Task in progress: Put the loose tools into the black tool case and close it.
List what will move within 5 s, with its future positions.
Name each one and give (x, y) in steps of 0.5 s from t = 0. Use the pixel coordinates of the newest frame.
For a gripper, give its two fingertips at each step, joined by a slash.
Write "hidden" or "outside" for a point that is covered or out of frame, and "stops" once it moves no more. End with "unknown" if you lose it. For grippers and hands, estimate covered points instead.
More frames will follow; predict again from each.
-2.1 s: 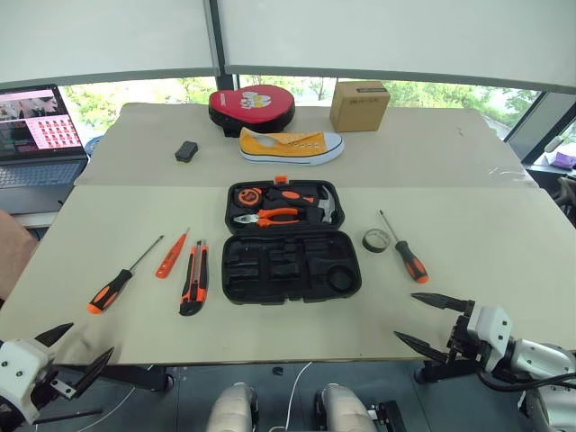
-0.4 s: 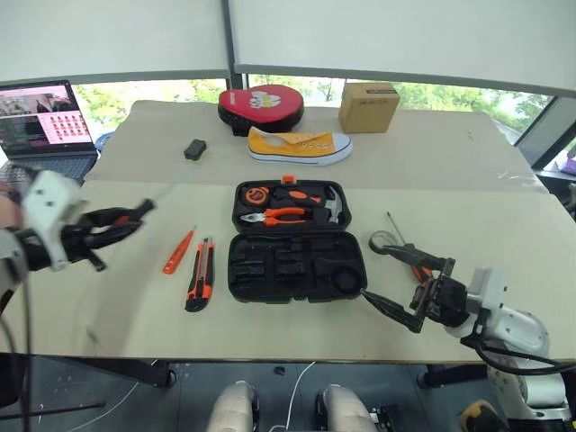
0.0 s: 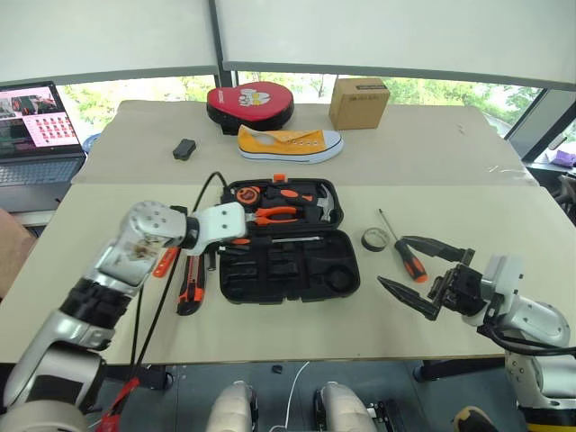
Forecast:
black and orange flathead screwdriver: (265, 241) (272, 241) (275, 242) (277, 245) (277, 245) (277, 245) (276, 245) stops
black and orange Phillips screwdriver: (406, 251) (410, 252) (411, 253) (413, 254) (412, 253) (411, 251) (398, 243) (322, 236) (308, 247) (310, 247) (308, 252)
left gripper: (261, 238)/(263, 244) (268, 239)/(268, 246) (280, 236)/(281, 241) (284, 237)/(285, 243) (265, 247)/(268, 271) (239, 260)/(244, 308) (230, 255)/(240, 299) (198, 259)/(218, 296) (197, 267)/(218, 303) stops
right gripper: (401, 238)/(377, 277) (396, 244)/(370, 282) (392, 247)/(367, 284) (416, 252)/(387, 281) (440, 256)/(408, 278) (445, 254)/(419, 271) (407, 246)/(400, 255) (332, 228)/(330, 244) (316, 238)/(319, 253) (316, 237)/(318, 252) (302, 237)/(301, 246)

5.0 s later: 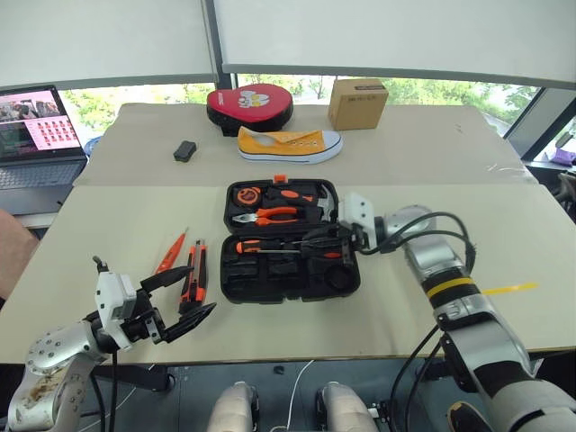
orange voltage tester pen: (170, 257) (168, 257) (168, 258) (169, 256) (172, 252) (176, 248) (212, 254) (247, 260) (262, 262) stops
left gripper: (194, 267)/(216, 302) (140, 287)/(169, 312) (72, 313)/(109, 326) (74, 306)/(108, 312) (126, 276)/(145, 281) (169, 251)/(177, 257) (203, 254)/(208, 261) (236, 256)/(240, 266) (255, 254)/(258, 263) (269, 244)/(271, 249) (272, 255)/(273, 258)
right gripper: (302, 237)/(301, 246) (327, 236)/(323, 252) (361, 228)/(352, 256) (374, 227)/(363, 268) (364, 220)/(355, 264) (357, 214)/(350, 261) (365, 222)/(357, 268) (372, 230)/(364, 275) (375, 233)/(366, 276) (373, 232)/(364, 274) (373, 235)/(361, 275)

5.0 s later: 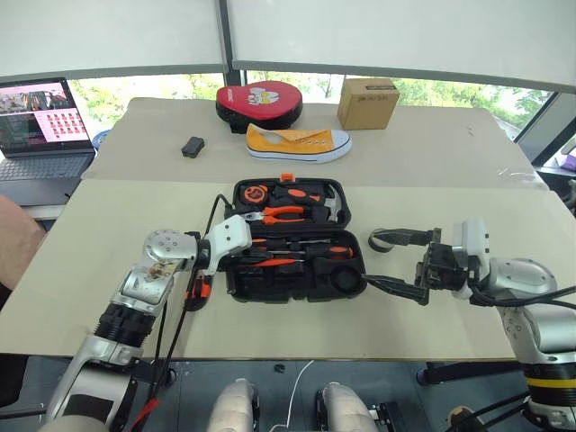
orange and black utility knife: (199, 275) (198, 275) (199, 275) (200, 275) (197, 276) (197, 277) (197, 276) (199, 265) (220, 253) (279, 280) (280, 285)
left gripper: (272, 255)/(273, 258) (270, 259)/(271, 263) (267, 261)/(268, 266) (262, 255)/(264, 259) (213, 267)/(224, 275) (113, 283)/(148, 298) (171, 266)/(202, 274) (192, 262)/(212, 269) (217, 246)/(228, 263) (272, 275)/(276, 291) (277, 264)/(280, 285)
right gripper: (373, 235)/(361, 275) (372, 234)/(360, 274) (370, 235)/(358, 275) (369, 237)/(358, 278) (382, 243)/(370, 283) (395, 244)/(383, 287) (374, 232)/(366, 278) (371, 233)/(362, 278) (378, 246)/(371, 292) stops

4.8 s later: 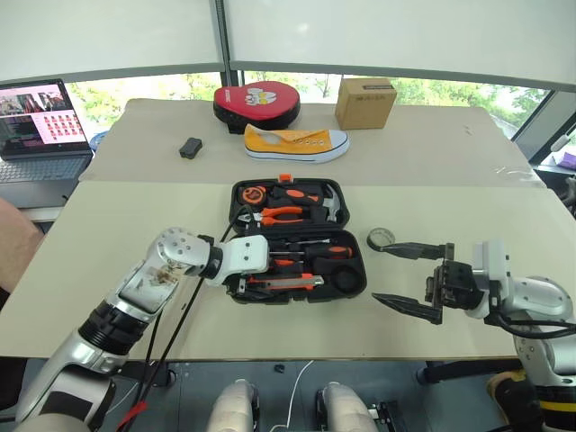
black tape roll: (381, 239) (381, 239) (385, 241) (384, 242) (376, 239) (381, 239) (380, 234) (367, 256) (354, 279) stops
left gripper: (270, 278)/(274, 295) (288, 243)/(290, 271) (290, 274)/(291, 279) (292, 253)/(301, 268) (206, 241)/(220, 281) (239, 244)/(251, 287) (241, 246)/(252, 290) (243, 256)/(253, 301) (245, 266)/(255, 312) (242, 261)/(246, 289) (238, 258)/(239, 263)
right gripper: (379, 248)/(371, 294) (383, 242)/(373, 285) (382, 244)/(371, 286) (423, 253)/(400, 287) (437, 249)/(418, 284) (383, 237)/(377, 264) (378, 239)/(373, 247) (364, 255)/(364, 271) (349, 271)/(354, 295) (342, 267)/(345, 286) (336, 261)/(336, 266)

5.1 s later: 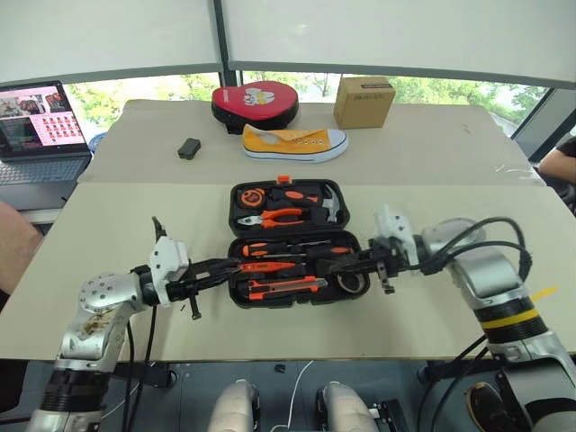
black and orange flathead screwdriver: (278, 247) (278, 247) (278, 247) (279, 258) (282, 276) (282, 276) (279, 276) (279, 269) (278, 262) (276, 263) (272, 284)
black and orange Phillips screwdriver: (314, 254) (314, 254) (314, 254) (316, 267) (320, 288) (319, 291) (316, 290) (315, 282) (315, 274) (312, 274) hidden
orange voltage tester pen: (266, 266) (266, 266) (266, 266) (265, 278) (265, 298) (264, 298) (261, 299) (261, 291) (260, 283) (258, 283) (252, 293)
orange and black utility knife: (282, 288) (281, 288) (281, 288) (280, 302) (280, 324) (277, 325) (275, 326) (275, 317) (274, 308) (273, 308) (265, 320)
black tape roll: (351, 281) (350, 280) (349, 280) (351, 295) (356, 321) (353, 326) (351, 326) (349, 316) (347, 307) (346, 307) (339, 319)
black tool case: (293, 244) (293, 244) (293, 244) (295, 255) (298, 274) (296, 275) (294, 275) (294, 262) (294, 249) (292, 247) (286, 292)
left gripper: (241, 261)/(242, 267) (227, 245)/(230, 251) (213, 230)/(218, 235) (224, 241)/(228, 246) (238, 260)/(239, 266) (203, 241)/(226, 260) (245, 237)/(243, 244) (238, 228)/(238, 235) (231, 220)/(233, 226) (222, 223)/(225, 229) (186, 262)/(204, 289)
right gripper: (328, 266)/(328, 270) (343, 243)/(344, 247) (358, 221)/(360, 225) (355, 238)/(357, 243) (355, 262)/(356, 268) (380, 229)/(366, 242) (354, 238)/(351, 245) (355, 230)/(354, 237) (357, 223)/(356, 229) (356, 225)/(356, 231) (373, 259)/(364, 292)

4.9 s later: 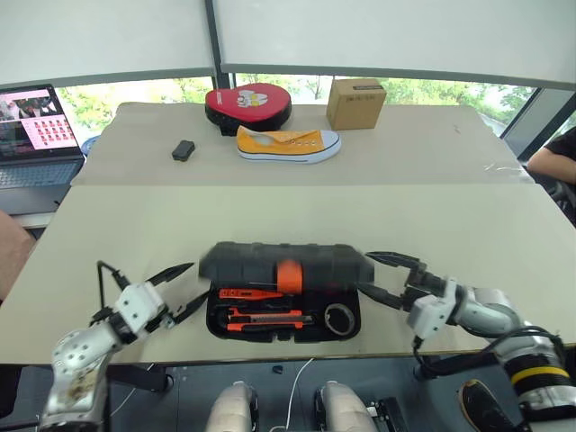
black tool case: (285, 291) (288, 299) (288, 299) (289, 280) (291, 265) (288, 265) (285, 266) (282, 265) (282, 264) (276, 264) (271, 263)
left gripper: (194, 263)/(212, 291) (151, 259)/(176, 284) (216, 244)/(218, 247) (214, 239)/(216, 243) (221, 225)/(224, 229) (263, 237)/(266, 241) (305, 249)/(307, 254) (301, 247)/(303, 251) (301, 247)/(303, 251) (298, 247)/(300, 251) (296, 247)/(298, 251)
right gripper: (365, 254)/(356, 285) (405, 281)/(396, 319) (352, 343)/(351, 347) (350, 303)/(350, 307) (352, 284)/(351, 287) (338, 287)/(337, 290) (324, 289)/(323, 293) (321, 285)/(321, 288) (322, 279)/(322, 283) (315, 280)/(315, 284) (307, 282)/(307, 285)

